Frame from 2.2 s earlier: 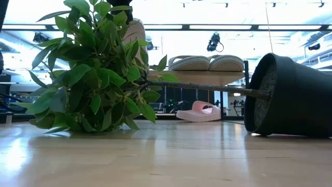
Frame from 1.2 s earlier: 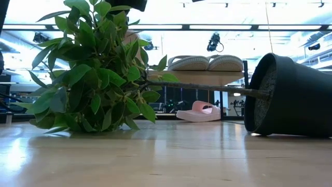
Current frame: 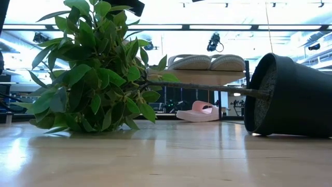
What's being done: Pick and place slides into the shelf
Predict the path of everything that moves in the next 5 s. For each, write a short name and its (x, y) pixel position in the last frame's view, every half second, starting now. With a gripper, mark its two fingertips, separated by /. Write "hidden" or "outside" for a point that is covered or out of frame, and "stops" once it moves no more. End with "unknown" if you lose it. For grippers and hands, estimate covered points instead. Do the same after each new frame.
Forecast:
pink slide sandal: (200, 113) (200, 113) (200, 113) (200, 113) (200, 113) (200, 113) (200, 113) (200, 112) (202, 104) (200, 71) (191, 24)
robot's left gripper: (115, 50)/(115, 51) (117, 51)/(117, 52) (126, 50)/(126, 52) (139, 44)/(141, 45) (148, 34)/(150, 35) (148, 34)/(150, 35) (149, 34)/(151, 34) (149, 34)/(152, 34) (149, 34)/(151, 34) (149, 34)/(151, 34) (140, 35)/(142, 35)
robot's right gripper: (199, 0)/(192, 1) (199, 0)/(192, 1) (203, 23)/(203, 27) (201, 60)/(206, 67) (207, 88)/(215, 96) (211, 102)/(220, 109) (212, 105)/(219, 112) (212, 111)/(216, 114) (215, 92)/(215, 92) (214, 51)/(215, 51) (206, 6)/(206, 6)

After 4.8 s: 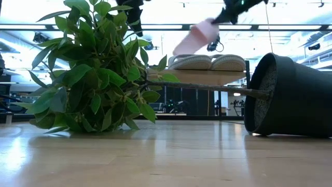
pink slide sandal: (198, 38) (182, 3) (168, 7) (168, 12) (171, 12) (172, 12) (170, 9) (167, 4) (170, 2) (172, 3) (171, 5)
robot's left gripper: (143, 38)/(144, 38) (132, 17)/(134, 16) outside outside/(143, 5) outside/(151, 7) outside/(146, 12) (154, 6)/(145, 17) (154, 7)/(145, 18) (154, 5)/(148, 14) (152, 3)/(150, 6) (151, 0)/(151, 2)
robot's right gripper: (211, 25)/(211, 25) outside (185, 5)/(185, 6) (186, 10)/(186, 11) (185, 8)/(185, 9) (188, 9)/(188, 11) (186, 3)/(186, 4) outside outside (189, 6)/(189, 8) (191, 13)/(190, 20)

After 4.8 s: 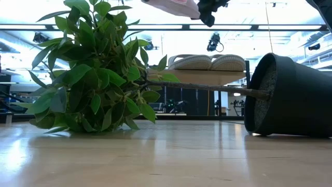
pink slide sandal: (172, 4) (170, 6) (158, 18) (155, 34) (152, 48) (152, 54) (147, 56) (146, 56) (147, 57) (144, 57) (140, 58)
wooden shelf with black frame: (175, 83) (175, 83) (175, 83) (175, 83) (175, 83) (174, 83) (171, 83) (169, 83) (169, 83) (165, 83) (160, 84)
robot's left gripper: (151, 0)/(151, 2) (151, 1)/(151, 2) (151, 10)/(151, 11) (144, 32)/(145, 33) (151, 33)/(151, 34) (154, 49)/(155, 49) (148, 53)/(148, 53) (148, 54)/(148, 54) (150, 56)/(150, 56) (145, 56)/(146, 57) (144, 55)/(144, 56)
robot's right gripper: (191, 12)/(191, 18) (191, 17)/(190, 23) (193, 25)/(194, 30) (194, 26)/(194, 31) (194, 26)/(194, 30) (193, 25)/(194, 30) stops

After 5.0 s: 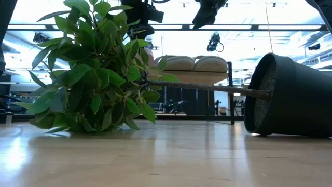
wooden shelf with black frame: (160, 84) (163, 83) (165, 83) stops
robot's left gripper: (144, 55)/(144, 56) (140, 61)/(140, 61) (145, 73)/(145, 73) (149, 50)/(149, 50) (145, 64)/(145, 64) (146, 64)/(148, 65) (147, 64)/(147, 64) (146, 64)/(147, 64) (144, 46)/(146, 45) (138, 25)/(140, 25) (137, 16)/(139, 16)
robot's right gripper: (193, 23)/(193, 29) (193, 23)/(193, 29) (193, 23)/(193, 29) (193, 23)/(193, 28) (193, 23)/(193, 29) (193, 23)/(193, 29) (193, 23)/(193, 29) (193, 23)/(193, 29) (195, 22)/(194, 29) (198, 22)/(197, 29) (205, 11)/(203, 13)

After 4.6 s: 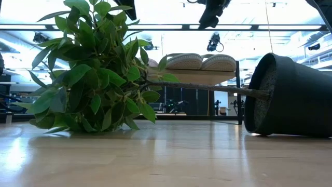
robot's left gripper: (137, 23)/(138, 23) (139, 19)/(141, 19) (125, 23)/(126, 22) (118, 28)/(118, 27) (116, 28)/(116, 28) (100, 25)/(100, 24) (93, 26)/(93, 26) (94, 32)/(94, 32) (92, 25)/(92, 25) (88, 32)/(88, 31) (83, 24)/(83, 23)
robot's right gripper: (200, 22)/(198, 29) (207, 5)/(206, 6) (228, 19)/(228, 19) (248, 38)/(248, 38) (259, 22)/(259, 22) (262, 22)/(262, 22) (259, 33)/(259, 33) stops

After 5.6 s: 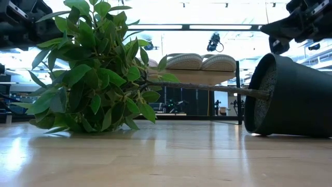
robot's right gripper: (262, 29)/(262, 29) (267, 31)/(267, 31) (264, 32)/(264, 32) (262, 43)/(262, 43) stops

